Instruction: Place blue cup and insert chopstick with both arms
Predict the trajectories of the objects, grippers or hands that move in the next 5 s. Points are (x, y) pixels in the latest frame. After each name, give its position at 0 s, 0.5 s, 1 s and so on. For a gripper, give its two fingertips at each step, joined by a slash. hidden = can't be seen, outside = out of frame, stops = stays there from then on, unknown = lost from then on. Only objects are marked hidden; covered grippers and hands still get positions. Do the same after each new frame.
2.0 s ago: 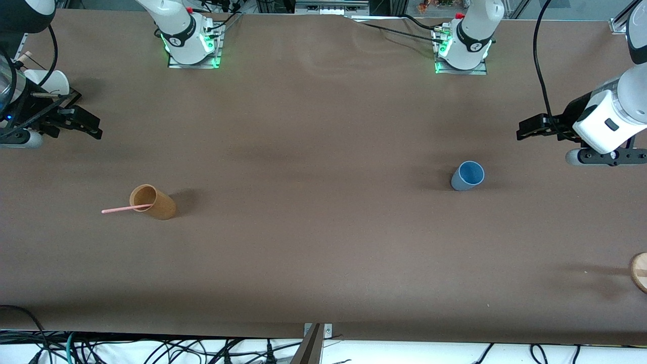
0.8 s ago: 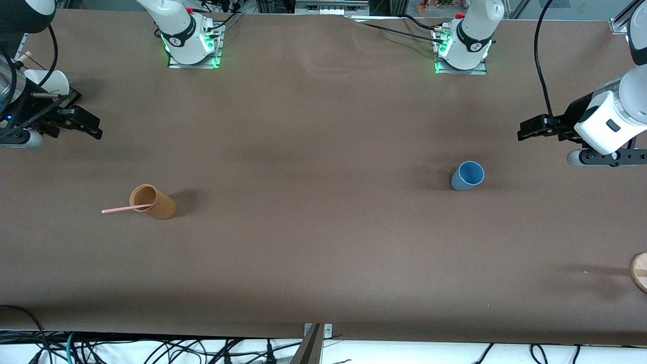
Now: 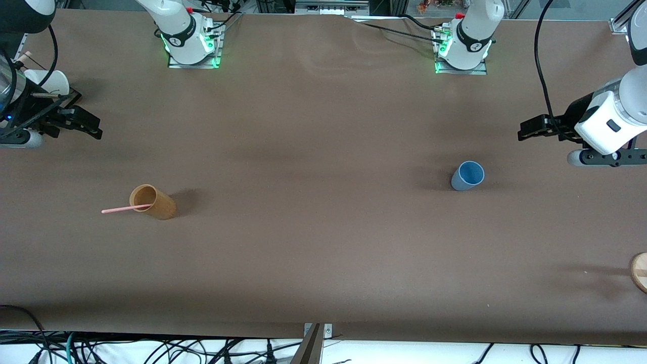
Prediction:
blue cup: (467, 176) (467, 176) (467, 176) (467, 176) (467, 176) (467, 176) (467, 176) (467, 176) (464, 176) (454, 177) (413, 176)
robot's left gripper: (520, 136)/(557, 137) (520, 136)/(557, 137) (520, 136)/(557, 137) (503, 154)/(537, 154) (500, 183)/(529, 184) (478, 181)/(506, 183) (469, 174)/(496, 177) (466, 174)/(491, 176) (472, 175)/(480, 176) (477, 175)/(479, 175) (423, 176)/(425, 176)

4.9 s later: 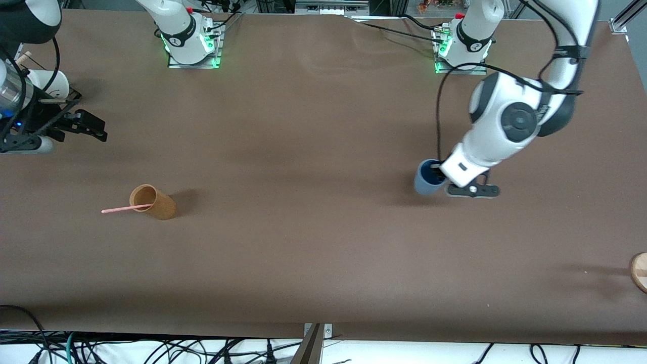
blue cup: (430, 177) (353, 174) hidden hidden (315, 175) stops
robot's left gripper: (438, 177)/(440, 177) (358, 168)/(360, 168) (325, 171)/(327, 170) (322, 175)/(330, 174) (315, 181)/(341, 178) (366, 193)/(400, 187) (481, 170)/(520, 170) (524, 148)/(564, 149) (525, 140)/(565, 143) stops
robot's right gripper: (65, 139)/(104, 138) (86, 164)/(123, 159) (79, 190)/(116, 180) (80, 216)/(114, 201) (83, 219)/(113, 200) (90, 217)/(116, 200) (101, 215)/(120, 202) (106, 213)/(118, 205) (111, 210)/(117, 206) (114, 208)/(118, 205) (116, 205)/(120, 203)

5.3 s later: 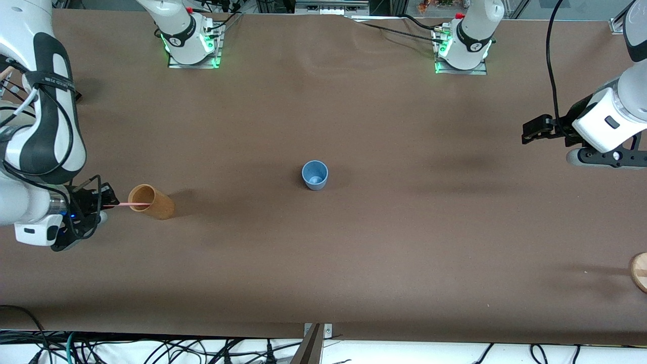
pink chopstick: (126, 204) (138, 195) (150, 186) (162, 177) (216, 161) (272, 145) (298, 147) (313, 155) (314, 164) (311, 174) (309, 183)
robot's right gripper: (112, 204)/(116, 201) (106, 198)/(110, 195) (105, 188)/(110, 185) (137, 172)/(142, 169) (209, 144)/(214, 142) (266, 123)/(271, 122) (296, 129)/(301, 127) (304, 137)/(309, 136) (307, 144)/(311, 143) (300, 148)/(315, 145) (283, 152)/(317, 145)

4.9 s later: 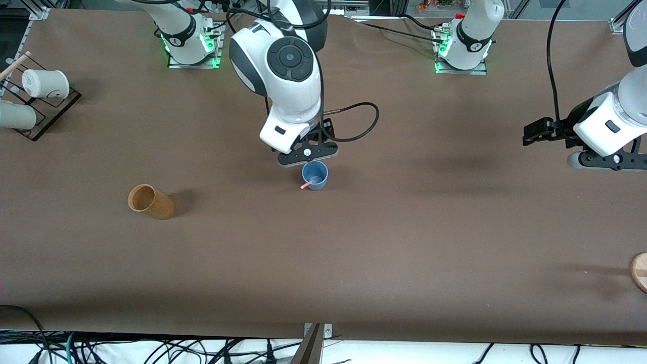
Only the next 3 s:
robot's right gripper: (287, 151)/(319, 144) (257, 145)/(294, 140) (202, 149)/(241, 146) (130, 152)/(167, 154) (66, 138)/(104, 140) (54, 129)/(94, 131) (56, 135)/(95, 138)

